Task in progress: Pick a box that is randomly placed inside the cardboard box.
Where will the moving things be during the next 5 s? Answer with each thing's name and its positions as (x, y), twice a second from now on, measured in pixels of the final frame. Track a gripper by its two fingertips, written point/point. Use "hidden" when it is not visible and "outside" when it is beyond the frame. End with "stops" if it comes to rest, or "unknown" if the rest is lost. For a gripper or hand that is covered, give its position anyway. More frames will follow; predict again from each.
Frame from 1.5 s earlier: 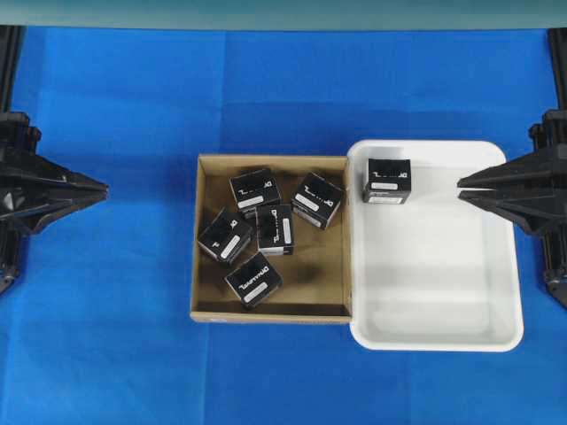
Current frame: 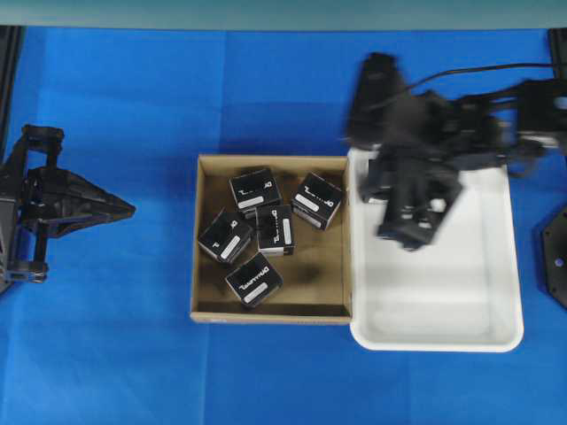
small black box with white label: (225, 236) (225, 236) (225, 236) (225, 236) (225, 236) (225, 236) (225, 236) (231, 231) (265, 199) (359, 157) (426, 157)
robot's left gripper: (143, 211)/(143, 211) (141, 213)/(141, 213) (132, 213)/(132, 213) (126, 228)/(126, 228) (126, 228)/(126, 228) (126, 228)/(126, 228) (126, 228)/(126, 228) (124, 227)/(124, 227) stops
robot's right gripper: (363, 194)/(363, 193) (288, 194)/(288, 193) (236, 215)/(235, 212) (240, 243)/(221, 197) (233, 260)/(202, 206) (240, 256)/(211, 206) (242, 265)/(211, 218) (240, 255)/(220, 224) (265, 218)/(253, 178) (366, 178)/(361, 137) (439, 178)/(437, 139)

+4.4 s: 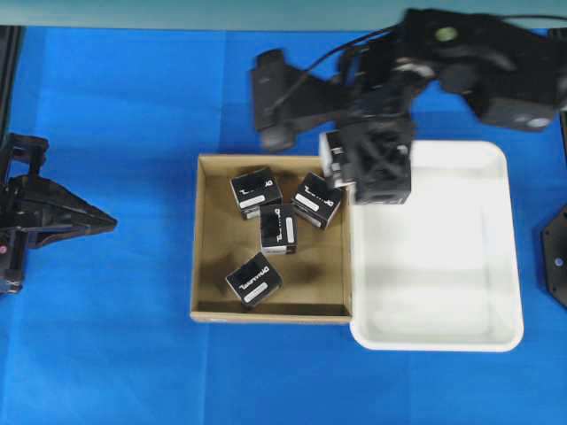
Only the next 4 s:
small black box with white label: (344, 158) (425, 154) (431, 169) (437, 184) stops
robot's left gripper: (124, 225)/(124, 225) (122, 225)/(122, 225) (121, 225)/(121, 225) (121, 227)/(121, 227) (121, 228)/(121, 228) (122, 225)/(122, 225) (119, 221)/(119, 221) (115, 217)/(115, 217) (106, 216)/(106, 216)
robot's right gripper: (348, 180)/(342, 139) (426, 176)/(424, 137) (453, 202)/(453, 168) (435, 203)/(435, 171) (430, 205)/(431, 162) (423, 194)/(428, 139) (443, 171)/(458, 107) (474, 202)/(482, 133) (473, 228)/(470, 154)

